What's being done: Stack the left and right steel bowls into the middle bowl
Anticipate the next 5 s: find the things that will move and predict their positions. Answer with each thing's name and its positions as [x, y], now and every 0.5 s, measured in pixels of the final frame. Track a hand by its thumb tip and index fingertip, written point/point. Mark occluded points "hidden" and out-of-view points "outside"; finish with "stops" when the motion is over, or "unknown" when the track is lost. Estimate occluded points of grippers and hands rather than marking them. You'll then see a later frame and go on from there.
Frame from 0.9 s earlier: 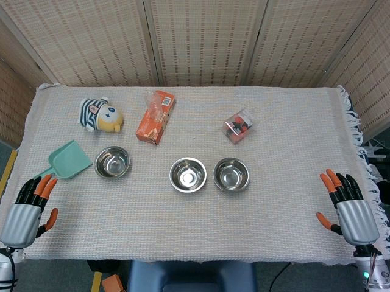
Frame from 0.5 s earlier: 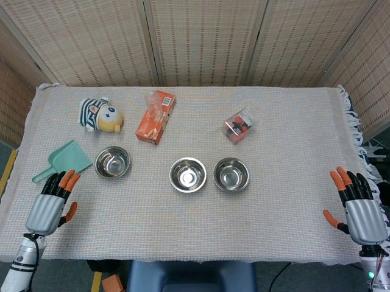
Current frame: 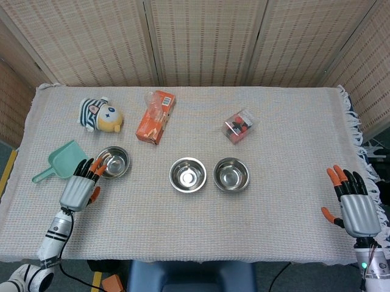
steel bowl: [112, 162] [112, 162] [113, 161] [126, 152] [167, 158] [188, 173] stops
steel bowl: [231, 175] [231, 175] [231, 175] [231, 175] [231, 175] [231, 175] [231, 175] [231, 175] [231, 175] [231, 175] [228, 167]
left robot hand: [99, 188]/[105, 166] [101, 181]/[106, 165] [108, 172]/[109, 165] [117, 164]/[118, 156] [155, 170]/[157, 162] [175, 182]/[179, 174] [171, 189]/[183, 170] [136, 190]/[148, 164] [84, 187]/[87, 158] [71, 184]/[71, 155] [70, 183]/[70, 154]
right robot hand: [322, 208]/[328, 169] [324, 208]/[330, 169] [325, 207]/[331, 169] [325, 207]/[331, 169] [331, 206]/[340, 167] [335, 206]/[345, 166] [331, 207]/[339, 167] [310, 200]/[312, 162] [264, 192]/[255, 166] [243, 191]/[237, 177] [235, 186]/[229, 173]

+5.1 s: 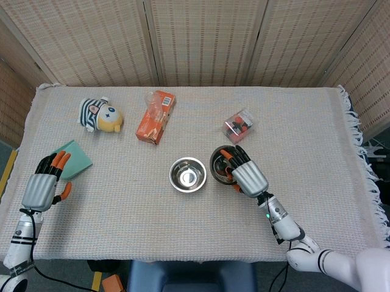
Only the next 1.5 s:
steel bowl: [227, 165] [190, 165] [188, 173] [188, 173]
left robot hand: [69, 183]/[69, 154] [66, 182]/[66, 153] [66, 182]/[66, 153] [57, 187]/[55, 157]
right robot hand: [233, 184]/[227, 171] [200, 184]/[190, 170] [207, 192]/[186, 165] [294, 180]/[296, 144]

